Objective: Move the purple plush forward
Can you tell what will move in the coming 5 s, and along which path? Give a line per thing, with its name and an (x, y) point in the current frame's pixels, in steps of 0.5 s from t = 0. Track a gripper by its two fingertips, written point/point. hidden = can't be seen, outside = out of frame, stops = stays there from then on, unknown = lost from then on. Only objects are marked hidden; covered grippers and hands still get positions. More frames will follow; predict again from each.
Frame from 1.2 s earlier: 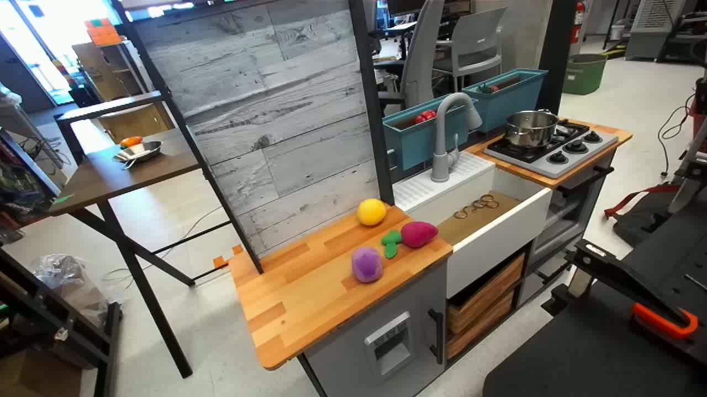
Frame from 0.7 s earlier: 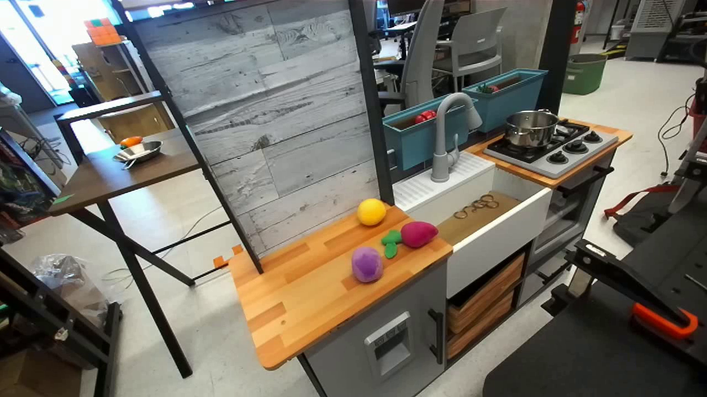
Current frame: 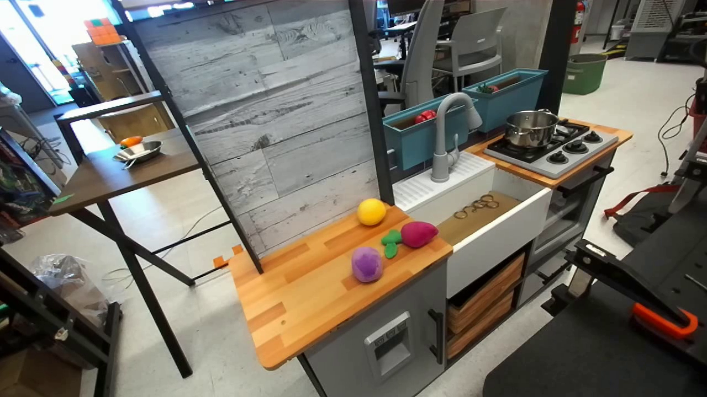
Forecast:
purple plush: (367, 265) (367, 265) (367, 265) (367, 265) (367, 265) (367, 265) (367, 265) (367, 265) (362, 262) (345, 243) (343, 236)
gripper: outside (511, 103)/(447, 126) (418, 195)/(360, 226) (408, 222)/(361, 248) (396, 243)/(352, 267) (380, 253)/(337, 276) (394, 252)/(354, 276) (389, 261)/(358, 280) (374, 268)/(362, 276) (356, 251)/(348, 256) (352, 244)/(344, 248)

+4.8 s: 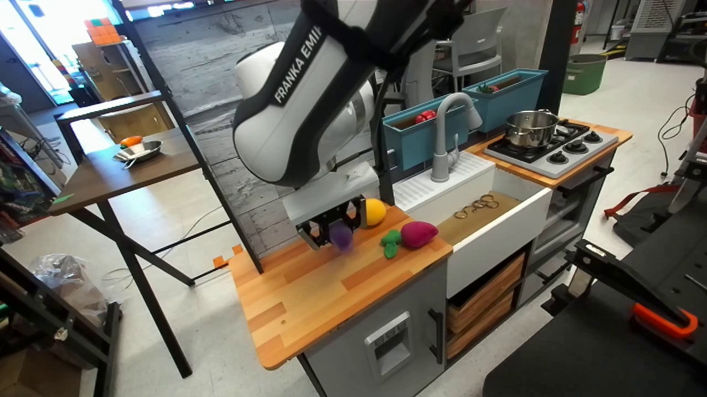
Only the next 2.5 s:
gripper: (352, 245)/(344, 249) (356, 246)/(349, 250) (362, 248)/(350, 255) (360, 233)/(327, 251) (358, 227)/(320, 252) (341, 193)/(297, 219)

